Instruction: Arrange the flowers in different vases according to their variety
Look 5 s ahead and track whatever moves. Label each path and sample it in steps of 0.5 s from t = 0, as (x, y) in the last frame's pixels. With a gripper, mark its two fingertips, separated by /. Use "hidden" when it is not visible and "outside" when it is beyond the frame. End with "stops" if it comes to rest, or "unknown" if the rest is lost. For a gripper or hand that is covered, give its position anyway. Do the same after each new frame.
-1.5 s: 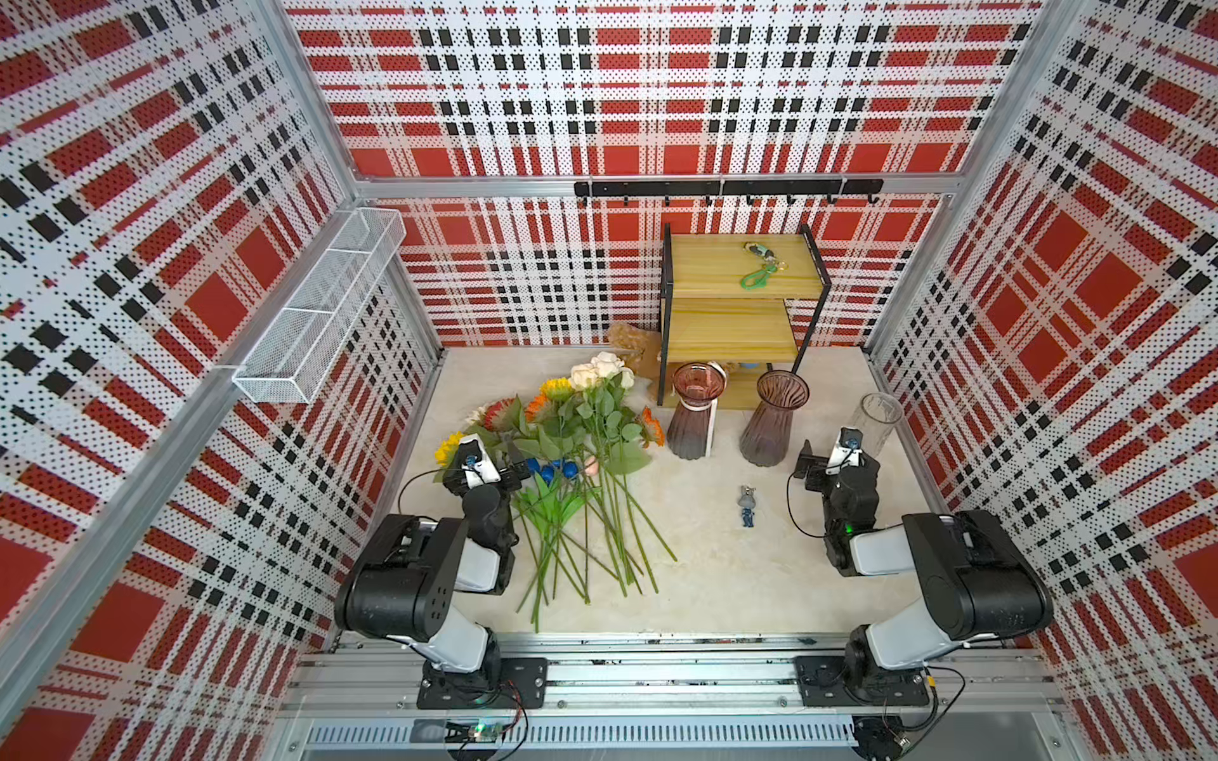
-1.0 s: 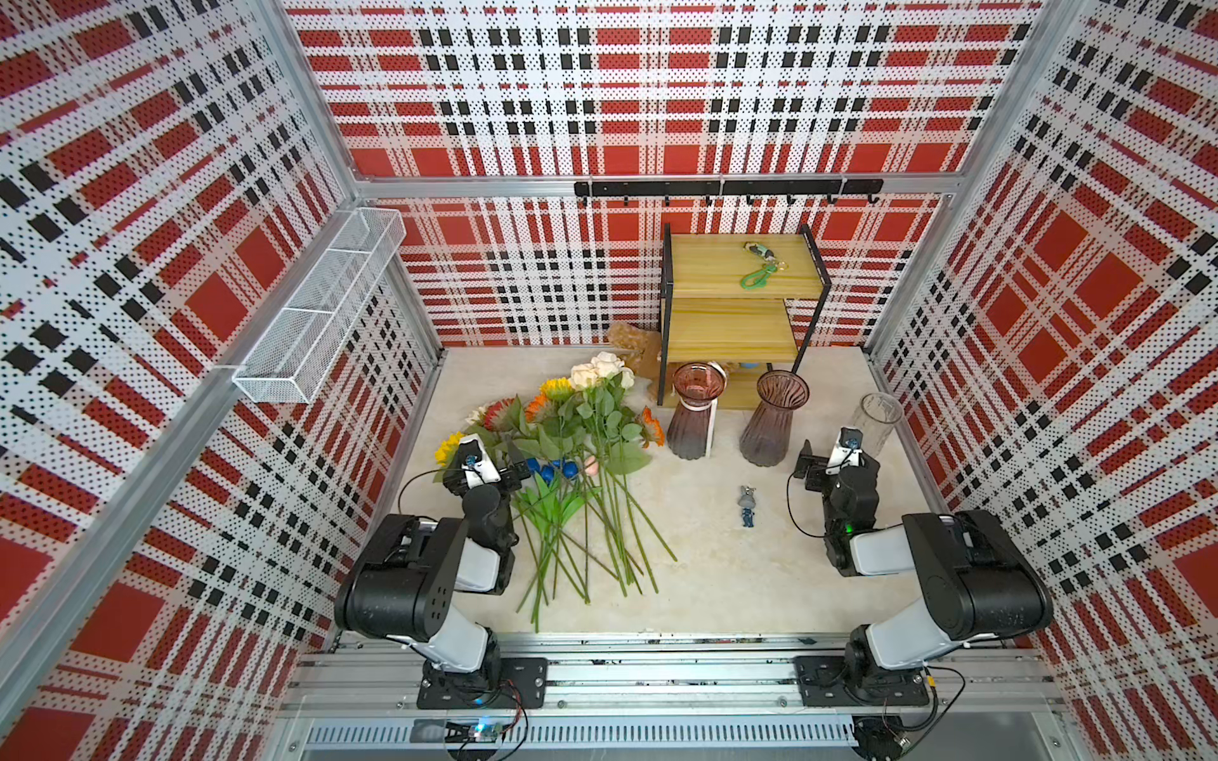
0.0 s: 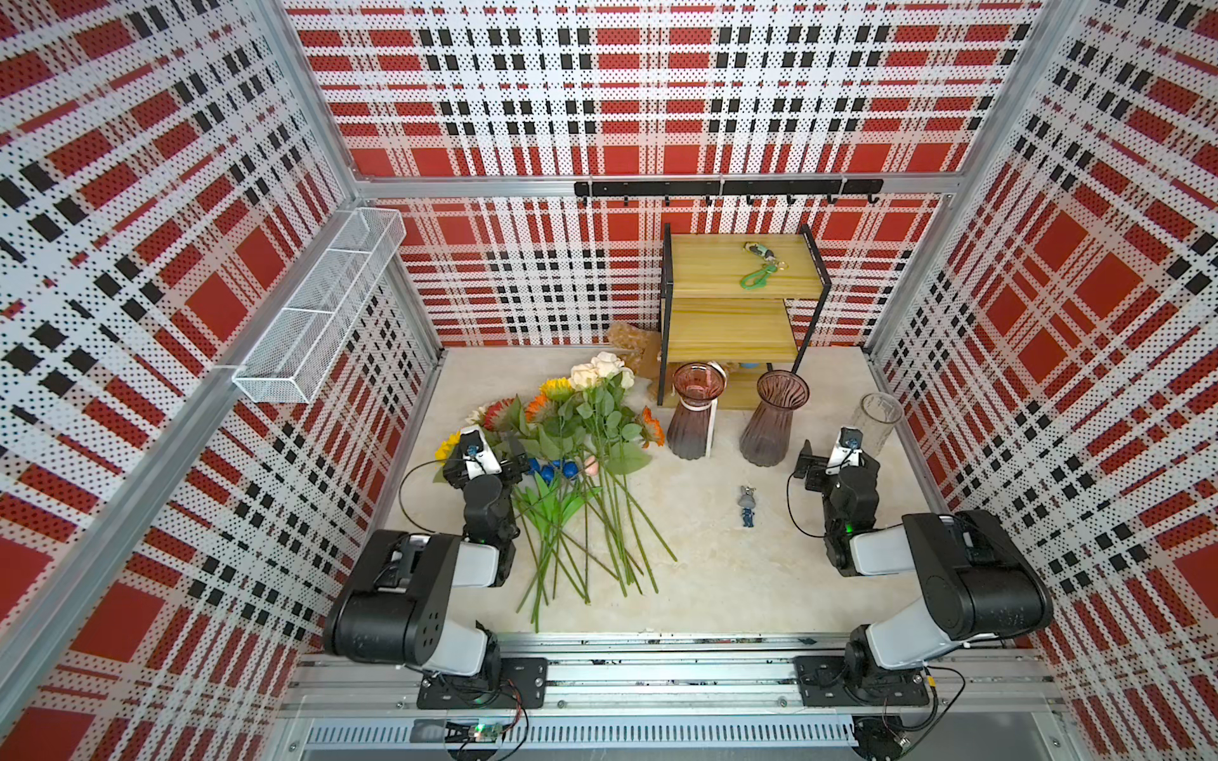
peach rose: (592, 438) (592, 438) (592, 438) (592, 438) (592, 438) (592, 438) (599, 430) (579, 394) (557, 399) (546, 401) (544, 401)
robot's left gripper: (459, 445)/(508, 431) (485, 398)/(536, 389) (554, 441)/(588, 438) (581, 442)/(605, 440) (594, 453)/(610, 452) (600, 456)/(609, 455) (604, 449)/(606, 449) (579, 410)/(581, 410) (548, 416)/(550, 416) (542, 424)/(544, 424) (541, 427)/(543, 427)
robot's right gripper: (806, 443)/(856, 450) (810, 403)/(863, 411) (752, 427)/(803, 431) (717, 441)/(763, 444) (707, 442)/(752, 445) (703, 447)/(748, 449) (676, 451)/(720, 452) (620, 461)/(650, 462) (613, 467)/(627, 469) (606, 475)/(620, 477) (610, 483)/(618, 484)

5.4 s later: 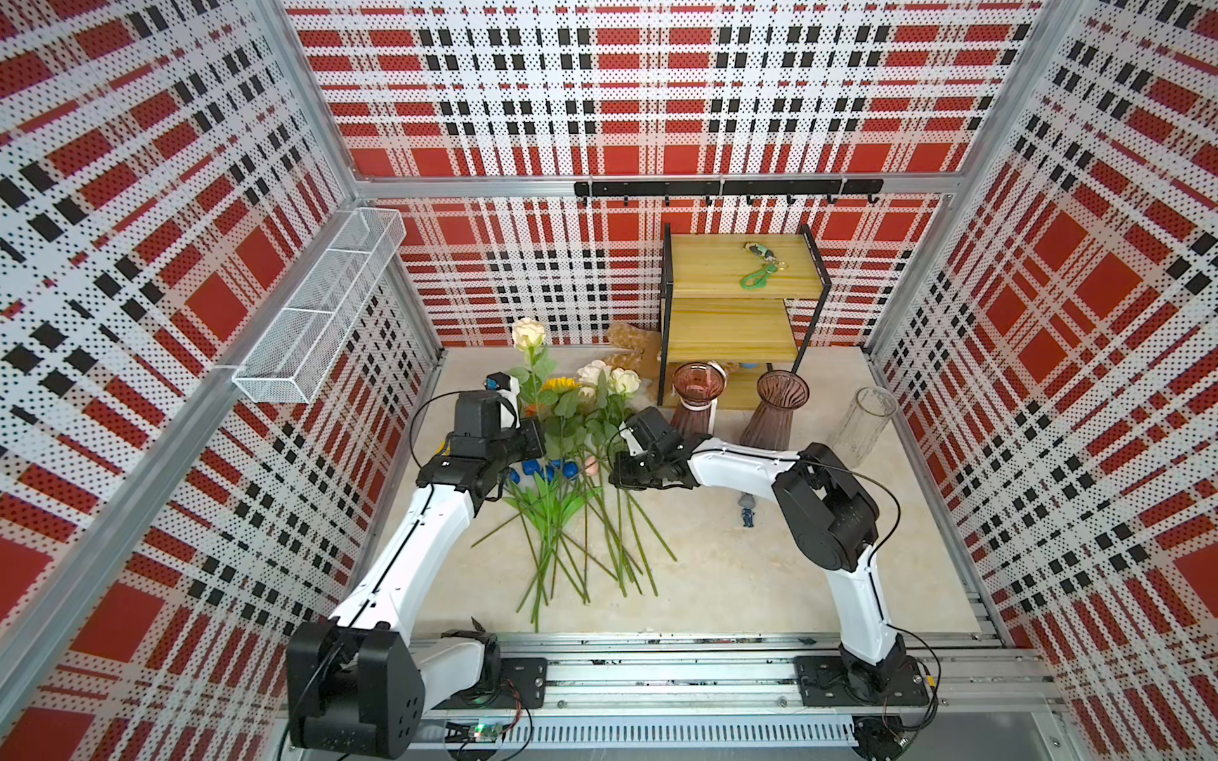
peach rose: (542, 401) (536, 398) (527, 388) (520, 379) (521, 376) (528, 339) (578, 284) (605, 261) (628, 264) (647, 273) (659, 302)
pale pink rose: (605, 439) (602, 408) (635, 311) (698, 219) (703, 227) (700, 282) (695, 310) stops
robot's left gripper: (540, 428)/(543, 428) (532, 424)/(535, 423) (525, 416)/(528, 416) (527, 406)/(530, 405) (529, 404)/(532, 404) (537, 378)/(540, 378) (581, 322)/(584, 322) (625, 291)/(627, 290) (649, 293)/(651, 292) (663, 299)/(666, 299) (661, 318)/(696, 314)
robot's right gripper: (609, 481)/(612, 481) (603, 466)/(607, 466) (638, 387)/(643, 386) (694, 309)/(699, 308) (710, 284)/(714, 283) (699, 323)/(707, 322) (697, 340)/(735, 334) (762, 363)/(808, 365) (777, 378)/(826, 382) (784, 385)/(834, 389) (782, 389)/(832, 393)

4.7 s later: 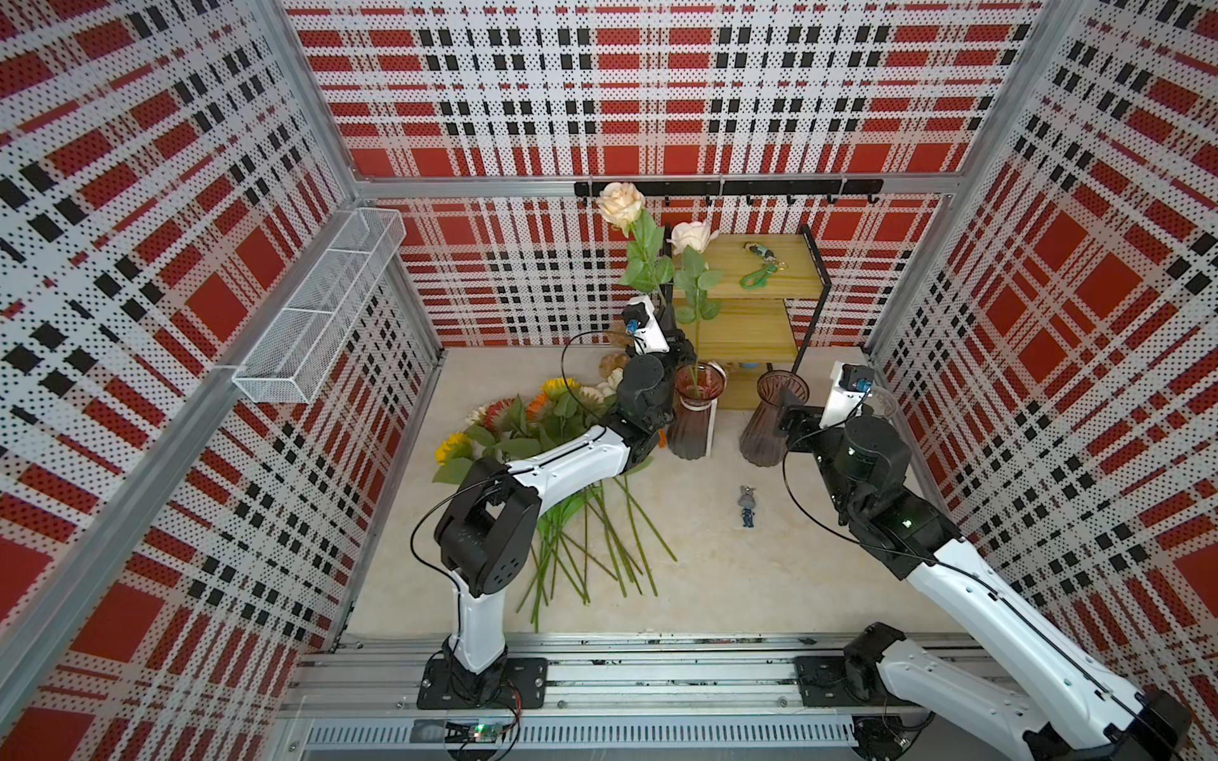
peach rose: (653, 278) (665, 323) (672, 350) stops
robot's left gripper: (668, 307)/(671, 307) (659, 318)/(698, 313) (613, 332)/(664, 326) (525, 357)/(569, 343) (493, 416)/(529, 396) (503, 444)/(534, 424) (512, 464)/(541, 444) (531, 478)/(556, 460) (557, 494)/(578, 480) (565, 494)/(579, 485) (571, 492)/(579, 486)
robot's right gripper: (783, 389)/(833, 393) (771, 392)/(820, 394) (715, 417)/(757, 413) (634, 453)/(666, 450) (611, 464)/(637, 463) (613, 477)/(631, 477) (620, 480)/(623, 480) (615, 466)/(619, 466) stops

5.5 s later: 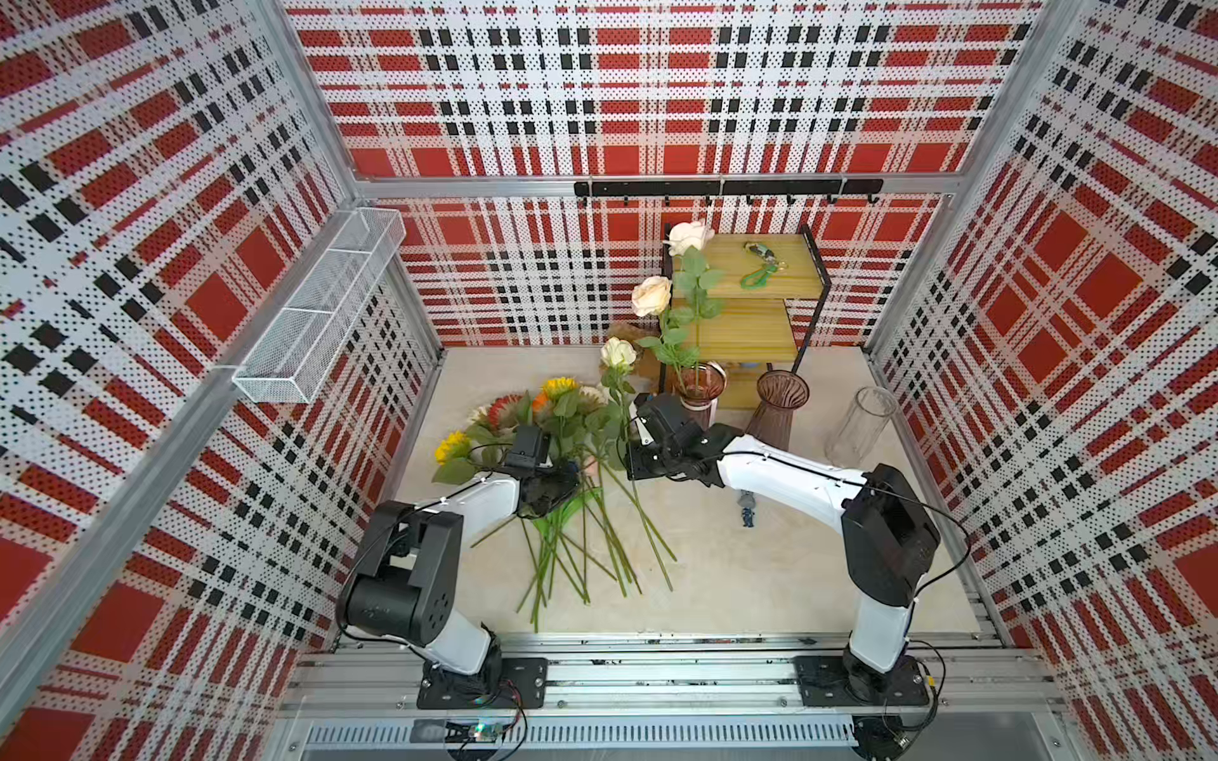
cream white rose: (624, 432) (620, 419) (643, 346) (734, 207) (775, 187) (759, 235) (735, 316) (748, 317) stops
red sunflower: (544, 462) (545, 439) (527, 403) (519, 392) (515, 383) (515, 359) (531, 303) (609, 228) (713, 200) (738, 218) (751, 238)
robot's left gripper: (573, 489)/(577, 487) (573, 480)/(574, 479) (555, 443)/(557, 442) (551, 429)/(553, 428) (553, 420)/(554, 419) (548, 410)/(549, 409) (565, 367)/(567, 367) (639, 308)/(641, 308) (727, 295)/(730, 296) (763, 290)/(765, 290) (777, 303)/(779, 303)
robot's right gripper: (624, 463)/(628, 463) (622, 460)/(625, 460) (616, 427)/(620, 426) (717, 295)/(722, 295) (722, 274)/(727, 273) (718, 293)/(722, 293) (697, 340)/(731, 337) (744, 346)/(797, 348) (841, 383)/(892, 406) (847, 395)/(898, 420) (851, 396)/(903, 420)

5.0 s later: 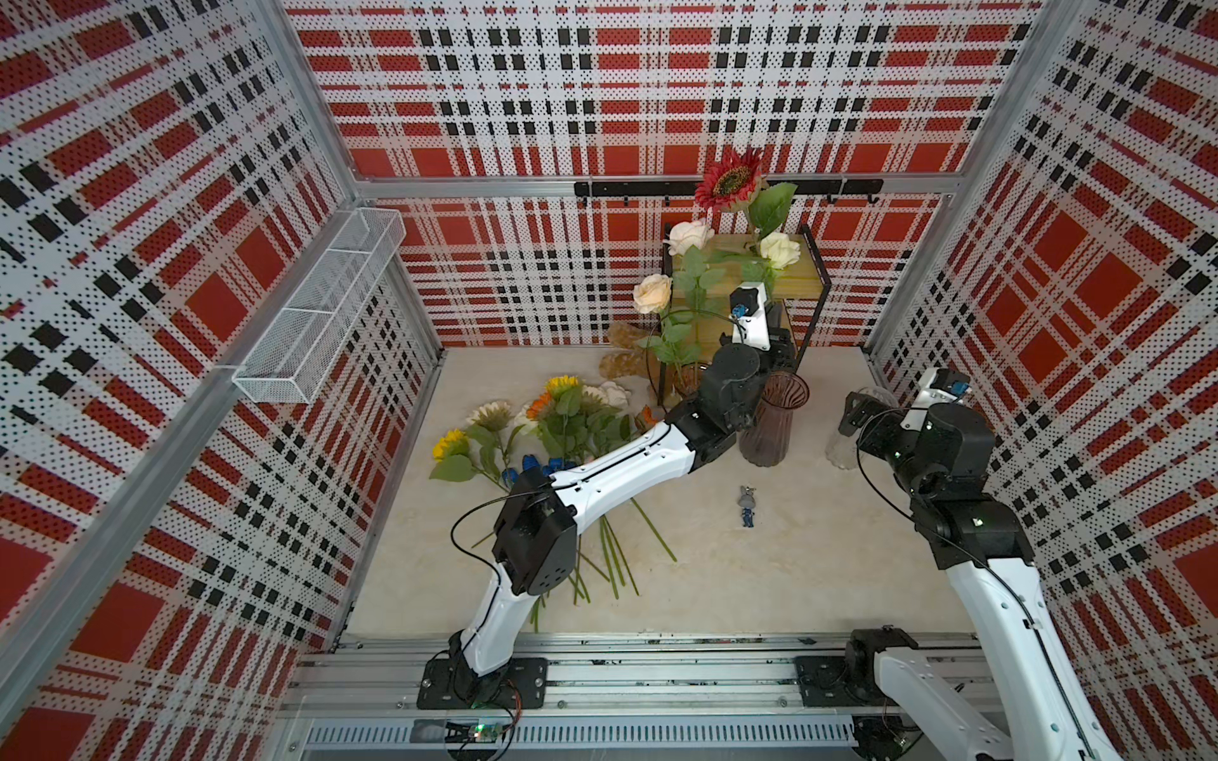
red sunflower: (752, 240) (757, 279) (762, 319) (747, 327) stops
yellow sunflower: (567, 443) (567, 443) (567, 443) (567, 443) (567, 443) (567, 443) (567, 443) (567, 443) (565, 442) (561, 439) (553, 417)
robot's left gripper: (778, 305)/(780, 305) (767, 322)/(803, 325) (763, 343)/(804, 348) (755, 364)/(807, 377) (695, 388)/(748, 402) (552, 423)/(596, 413) (539, 460)/(563, 452) (552, 475)/(567, 470) (558, 473)/(566, 470) (561, 463)/(563, 462) (552, 444)/(554, 443)
robot's right gripper: (852, 396)/(904, 420) (852, 396)/(904, 419) (837, 403)/(886, 423) (830, 406)/(878, 424) (769, 439)/(814, 446) (667, 479)/(710, 477) (608, 478)/(640, 481) (603, 484)/(631, 488) (600, 488)/(627, 493) (586, 498)/(609, 503) (572, 499)/(589, 504)

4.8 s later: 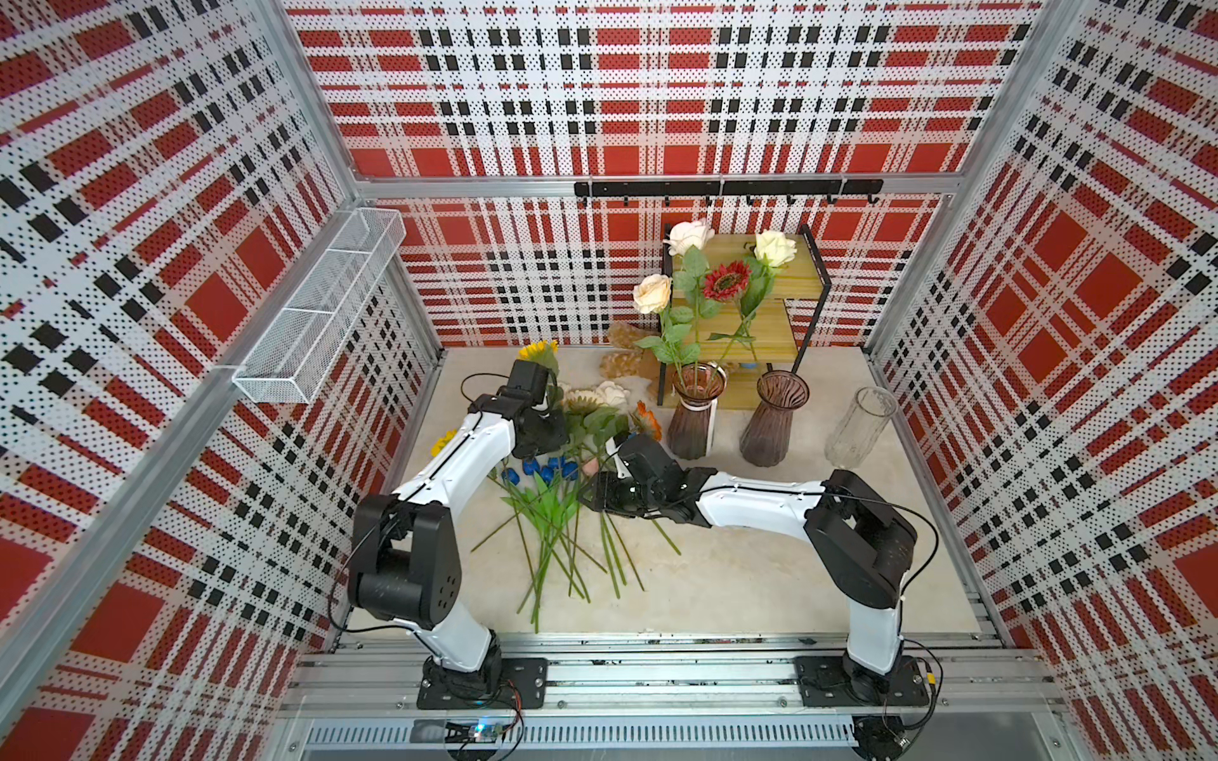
yellow sunflower: (554, 417) (552, 417) (552, 417) (544, 413) (537, 398) (525, 367) (504, 346) (496, 331) (486, 312) (495, 293) (531, 280)
cream sunflower: (580, 457) (579, 457) (579, 457) (574, 454) (579, 428) (571, 390) (586, 327) (566, 369) (578, 345) (634, 260) (664, 230)
orange sunflower: (619, 441) (617, 441) (617, 441) (615, 432) (624, 407) (613, 405) (626, 377) (611, 389) (622, 384) (649, 387) (605, 462)
robot's left gripper: (556, 442)/(558, 441) (550, 445)/(552, 444) (550, 445)/(552, 445) (546, 443)/(547, 442) (542, 426)/(544, 425) (533, 398)/(535, 397) (518, 381)/(520, 380) (516, 365)/(518, 364) (510, 363)/(512, 363) (519, 339)/(521, 339) (548, 327)/(551, 326)
robot's right gripper: (576, 498)/(596, 502) (570, 505)/(585, 509) (563, 496)/(572, 500) (569, 498)/(572, 498) (583, 481)/(586, 481) (596, 448)/(599, 447) (618, 405)/(622, 403) (589, 396)/(593, 394) (633, 414)/(636, 412) (716, 345)/(721, 343) (694, 350)/(699, 348)

